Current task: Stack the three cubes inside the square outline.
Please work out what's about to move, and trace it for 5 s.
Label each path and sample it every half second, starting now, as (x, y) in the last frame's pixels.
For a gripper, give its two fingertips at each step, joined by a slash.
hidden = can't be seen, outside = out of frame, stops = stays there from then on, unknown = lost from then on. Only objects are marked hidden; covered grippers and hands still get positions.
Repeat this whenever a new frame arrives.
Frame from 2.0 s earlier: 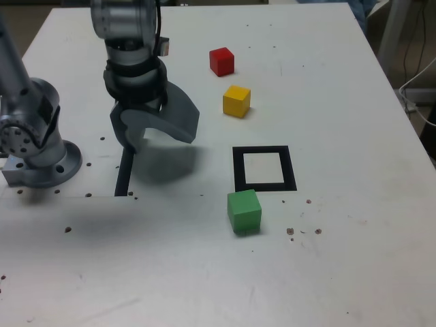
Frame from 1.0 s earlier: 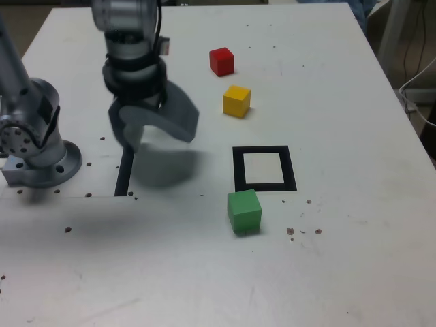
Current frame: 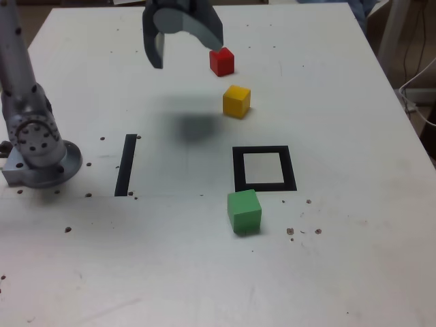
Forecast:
red cube: (222, 62) (222, 62) (222, 62) (222, 62) (222, 62) (221, 62) (220, 63) (223, 61) (230, 59) (238, 94) (245, 127)
gripper: (219, 65)/(163, 60) (239, 46)/(188, 48) (239, 41)/(195, 45) (237, 48)/(197, 54) (241, 67)/(207, 71) (229, 67)/(208, 70) (222, 70)/(210, 72) (219, 65)/(212, 66) (228, 68)/(220, 69) (237, 100)/(227, 101) (242, 134)/(232, 134)

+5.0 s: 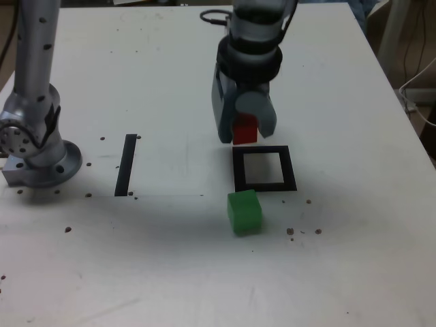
red cube: (245, 127) (255, 151) (258, 159) stops
gripper: (242, 134)/(232, 134) (253, 159)/(243, 159) (267, 167)/(244, 166) (295, 167)/(242, 165) (287, 147)/(230, 144) (275, 113)/(217, 106) (247, 97)/(196, 82) (255, 116)/(207, 97) (259, 115)/(218, 98) (240, 111)/(219, 101) (232, 107)/(224, 103)

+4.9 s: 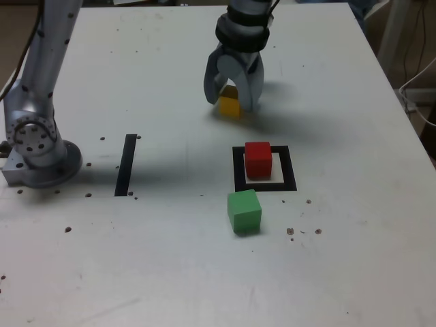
yellow cube: (232, 102) (233, 102) (227, 77) (227, 82) (243, 108) (251, 122) (253, 130) (254, 137) (256, 139) stops
gripper: (233, 107)/(222, 103) (232, 104)/(227, 102) (226, 81)/(220, 79) (224, 86)/(218, 85) (237, 110)/(230, 109) (248, 134)/(242, 133) (255, 141)/(246, 140) (260, 143)/(243, 141) (297, 148)/(237, 138) (303, 145)/(243, 136) (295, 134)/(233, 127)

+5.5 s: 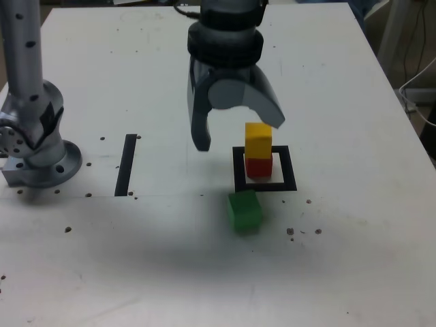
green cube: (245, 211) (245, 211) (245, 211) (245, 211) (243, 211) (237, 199) (233, 148) (246, 114) (253, 111) (255, 114) (256, 120)
gripper: (271, 141)/(206, 140) (262, 186)/(196, 186) (270, 204)/(209, 205) (262, 217)/(221, 218) (233, 218)/(223, 218) (232, 211)/(228, 211) (223, 159)/(218, 159) (240, 121)/(235, 121) (251, 121)/(243, 121) (262, 125)/(244, 125) (272, 129)/(243, 128)

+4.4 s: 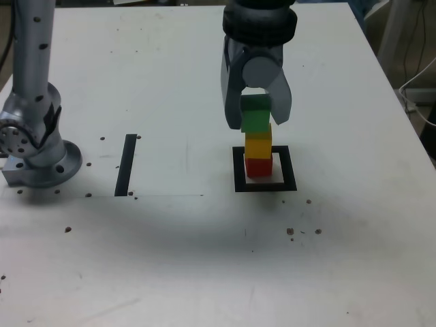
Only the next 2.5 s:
gripper: (258, 123)/(244, 123) (267, 130)/(243, 129) (303, 127)/(240, 123) (304, 125)/(240, 121) (302, 119)/(237, 115) (270, 82)/(201, 79)

